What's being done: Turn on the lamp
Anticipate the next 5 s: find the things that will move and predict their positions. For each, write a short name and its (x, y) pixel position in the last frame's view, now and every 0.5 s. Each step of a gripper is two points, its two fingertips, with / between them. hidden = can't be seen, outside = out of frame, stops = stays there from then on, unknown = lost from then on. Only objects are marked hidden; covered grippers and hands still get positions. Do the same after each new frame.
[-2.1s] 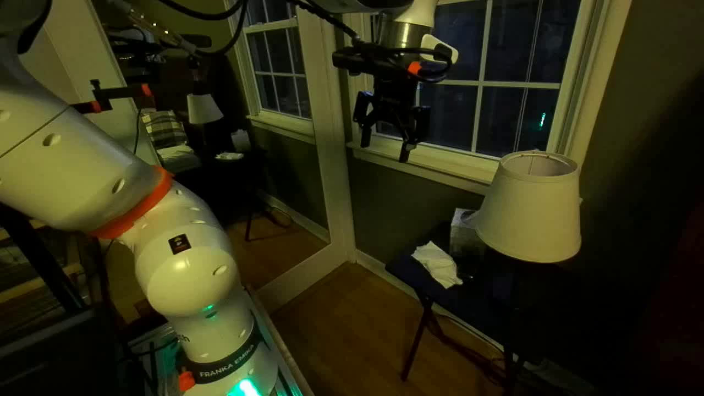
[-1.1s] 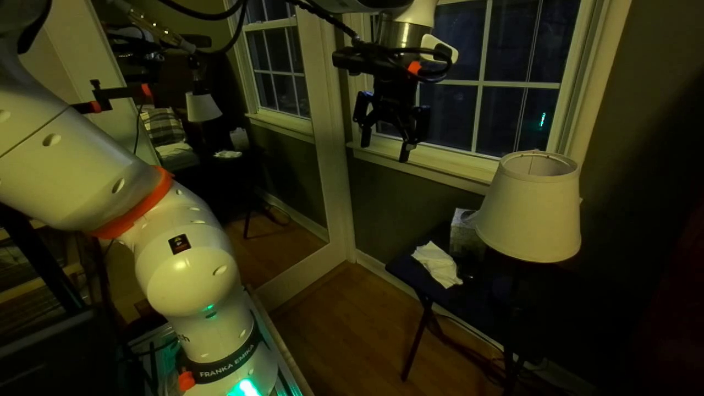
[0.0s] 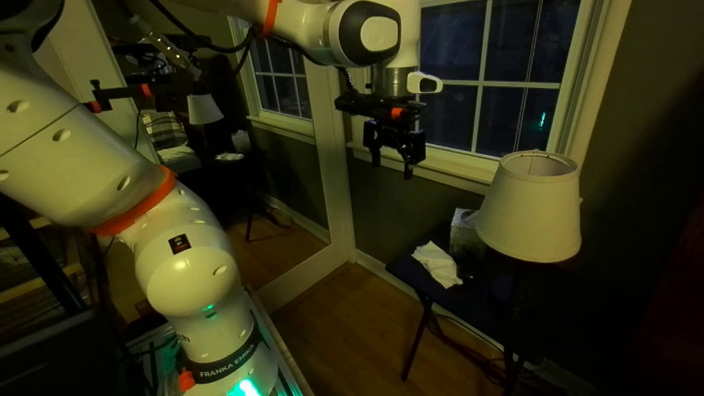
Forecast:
gripper: (409, 178)/(379, 168) (420, 211)/(400, 197) (432, 244)/(417, 229) (434, 263)/(419, 249) (437, 263)/(421, 249) (453, 270)/(444, 258) (472, 271)/(470, 269) (484, 286)/(484, 286) (490, 292)/(490, 292) (494, 289)/(494, 289) (505, 290)/(505, 290)

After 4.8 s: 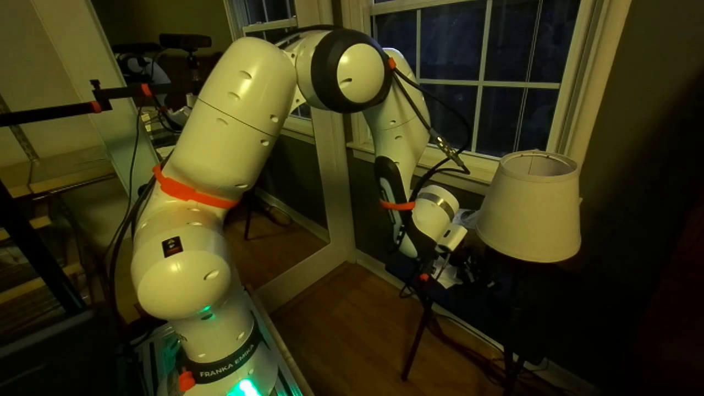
gripper: (502, 288)/(502, 288) (508, 292)/(508, 292) (512, 293)/(512, 293) (517, 293)/(517, 293) stops

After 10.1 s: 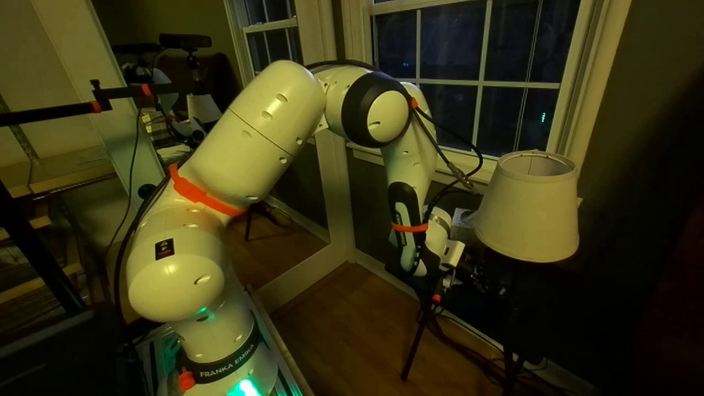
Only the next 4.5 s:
gripper: (514, 292)/(514, 292) (512, 294)/(512, 293) (513, 292)/(513, 292) (514, 291)/(514, 291) (514, 294)/(514, 294) (514, 294)/(514, 294) (514, 295)/(514, 295) (511, 293)/(511, 293) (510, 286)/(510, 286) (476, 283)/(476, 282)

